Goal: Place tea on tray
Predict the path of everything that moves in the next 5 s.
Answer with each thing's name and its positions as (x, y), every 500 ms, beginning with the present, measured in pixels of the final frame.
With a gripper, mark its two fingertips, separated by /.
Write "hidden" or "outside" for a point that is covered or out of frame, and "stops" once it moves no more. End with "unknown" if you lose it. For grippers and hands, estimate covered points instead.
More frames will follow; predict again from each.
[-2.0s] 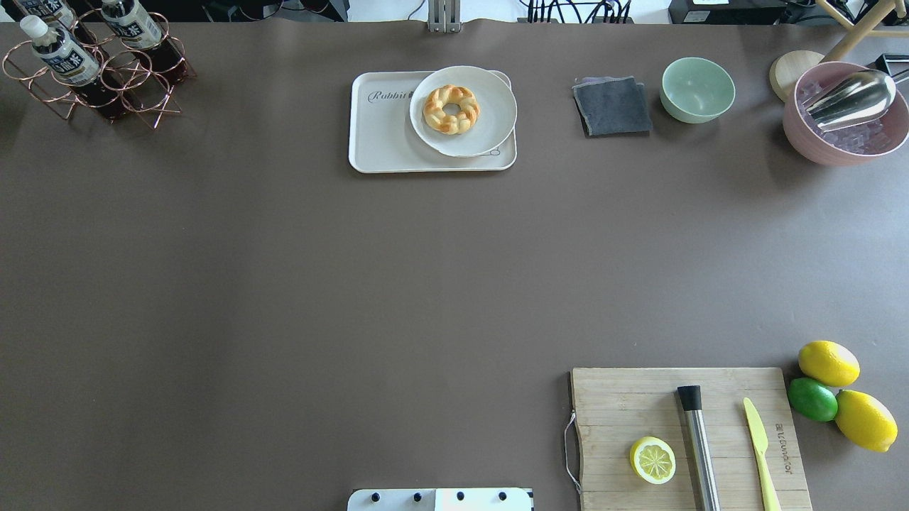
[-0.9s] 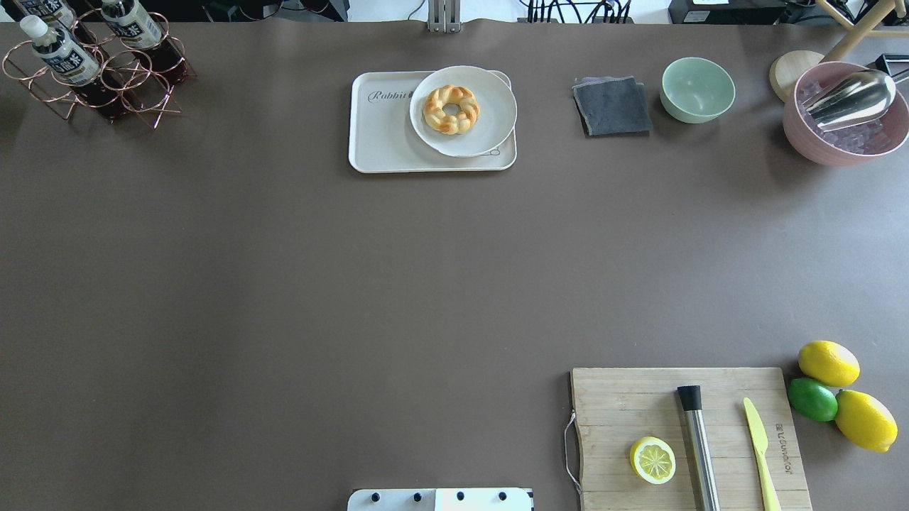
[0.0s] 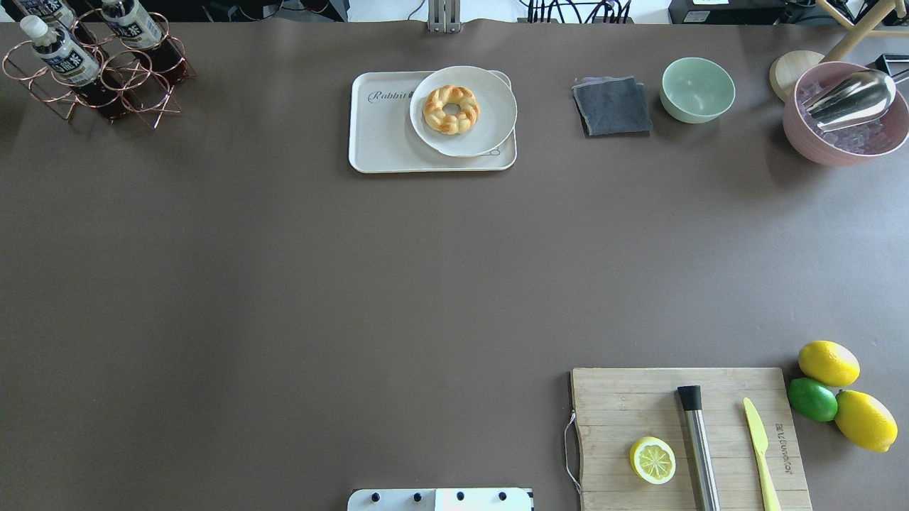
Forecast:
robot's left gripper: outside outside outside outside outside outside outside/(16, 32) outside/(47, 32) (17, 21)/(66, 33) (30, 28)/(62, 35) (28, 14)/(46, 18)

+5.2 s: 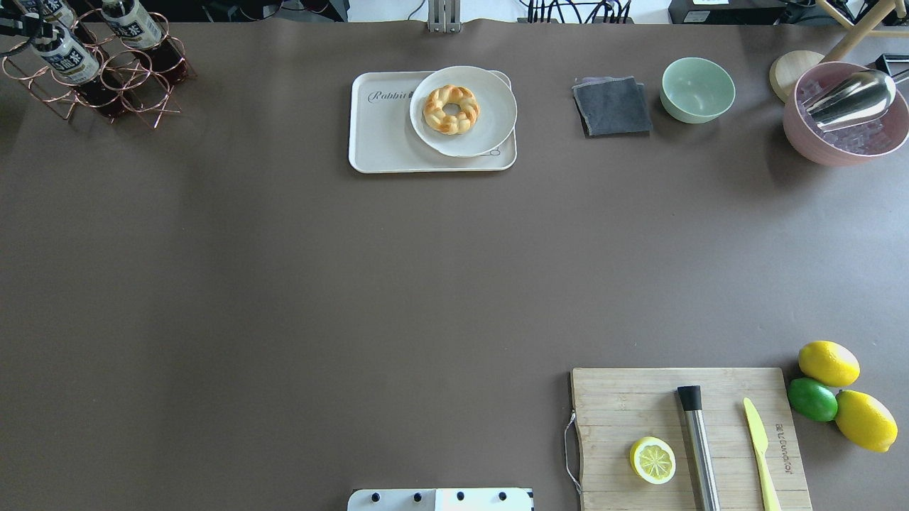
dark tea bottle with white cap: (77, 71) (45, 26) (54, 35) (169, 91) (317, 172) (417, 251) (424, 265) stops
robot's left gripper: outside outside outside (131, 32)/(148, 42) (305, 131)/(322, 144) (405, 217)/(422, 232) (418, 234)/(435, 249) (418, 235)/(436, 251) (400, 216)/(444, 255) (310, 185)/(359, 218) (99, 153)/(153, 167)
robot's right gripper: outside outside outside outside outside outside outside outside outside outside (888, 113)/outside

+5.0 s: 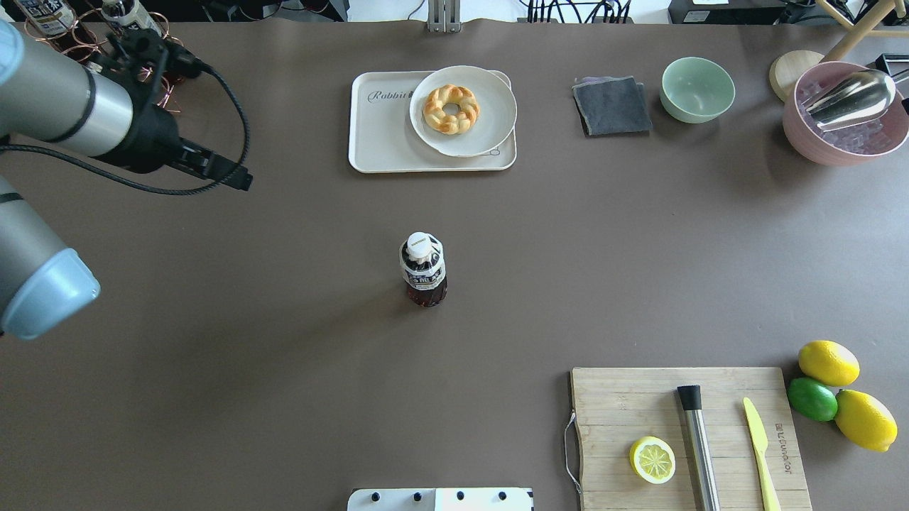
dark tea bottle with white cap: (423, 270) (423, 270) (423, 270) (423, 270) (423, 270) (423, 270) (423, 270) (423, 270) (423, 270) (422, 252) (413, 193)
robot's left gripper: (112, 153)/(165, 167) outside outside outside outside outside outside outside outside outside outside
robot's right gripper: (890, 113)/outside (816, 116)/(851, 84) (642, 141)/(680, 108) (494, 212)/(539, 174) (423, 275)/(472, 232) (400, 285)/(451, 243) (390, 267)/(438, 229) (396, 254)/(440, 220) (402, 249)/(433, 226) (404, 229)/(424, 216) (395, 139)/(417, 129)

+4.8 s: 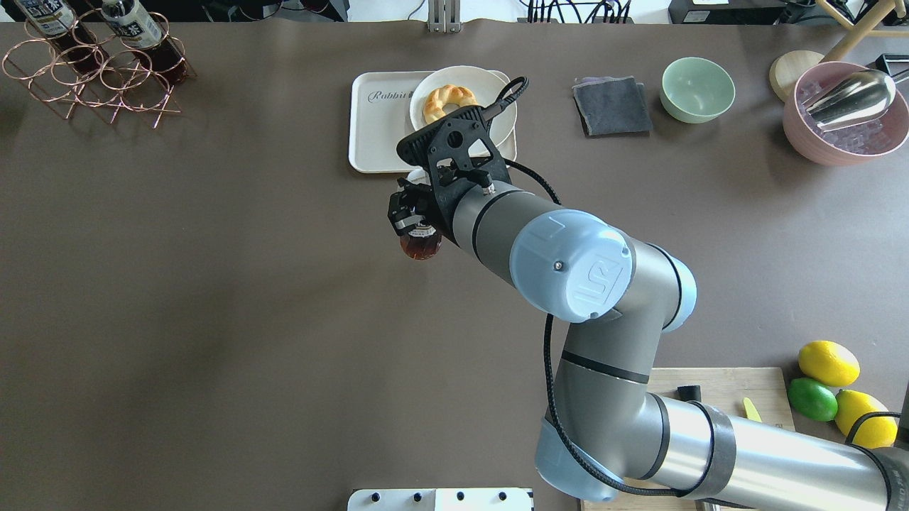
dark tea bottle with white cap: (419, 217) (400, 141) (386, 97) (379, 88) (377, 97) stops
robot's right gripper: (402, 176)/(423, 164) (369, 67)/(391, 60) (360, 32)/(381, 27) (358, 43)/(378, 38) (354, 58)/(374, 53) (355, 59)/(376, 53) (331, 47)/(387, 39) (356, 29)/(419, 28) (582, 57)/(646, 66) (840, 183)/(901, 174) outside

